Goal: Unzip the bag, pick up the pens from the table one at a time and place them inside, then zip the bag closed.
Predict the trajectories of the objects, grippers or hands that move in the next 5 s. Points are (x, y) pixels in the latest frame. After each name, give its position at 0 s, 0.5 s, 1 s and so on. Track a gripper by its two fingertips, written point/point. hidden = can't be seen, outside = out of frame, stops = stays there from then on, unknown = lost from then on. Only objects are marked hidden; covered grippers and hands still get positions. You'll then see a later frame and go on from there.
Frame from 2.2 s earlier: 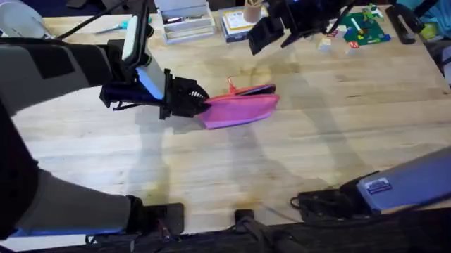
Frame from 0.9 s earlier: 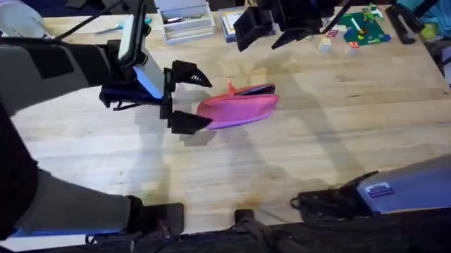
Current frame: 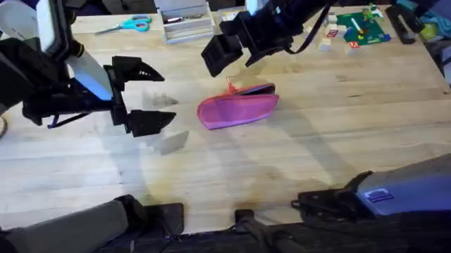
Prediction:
robot's left gripper: (163, 78)/(176, 109) (163, 78)/(175, 109) (163, 78)/(175, 109) (163, 78)/(175, 109) (163, 78)/(175, 109) (163, 78)/(175, 109) (163, 78)/(175, 109) (165, 81)/(176, 111) (190, 85)/(196, 115) (196, 86)/(200, 116) (189, 84)/(195, 113)
robot's right gripper: (213, 70)/(245, 62) (209, 81)/(239, 76) (209, 86)/(242, 83) (217, 93)/(241, 90) (229, 91)/(230, 91) (229, 90)/(229, 90) (227, 80)/(227, 80) (229, 78)/(229, 78) (230, 77)/(230, 77) (232, 74)/(232, 74) (215, 77)/(249, 71)

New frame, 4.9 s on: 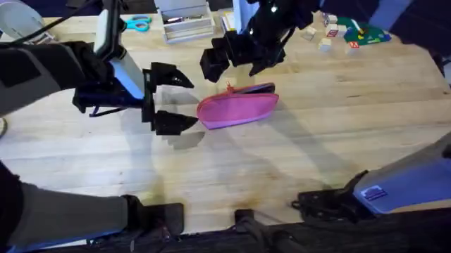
robot's left gripper: (193, 85)/(198, 114) (180, 83)/(188, 110) (180, 83)/(188, 110) (180, 83)/(188, 110) (180, 83)/(188, 110) (180, 83)/(188, 110) (180, 83)/(188, 110) (182, 83)/(190, 111) (197, 82)/(202, 113) (211, 99)/(211, 100) (211, 99)/(211, 99)
robot's right gripper: (215, 77)/(249, 72) (215, 83)/(247, 78) (214, 93)/(245, 86) (214, 90)/(242, 88) (221, 97)/(237, 96) (230, 96)/(230, 96) (233, 88)/(233, 88) (233, 85)/(233, 85) (233, 84)/(233, 84) (232, 83)/(232, 83) (259, 73)/(260, 73)

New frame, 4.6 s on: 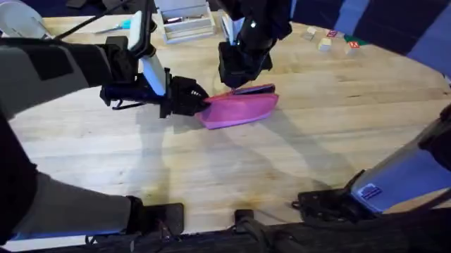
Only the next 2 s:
robot's right gripper: (233, 82)/(233, 82) (269, 69)/(269, 69) (300, 65)/(300, 65) (298, 81)/(299, 81) (276, 61)/(312, 57)

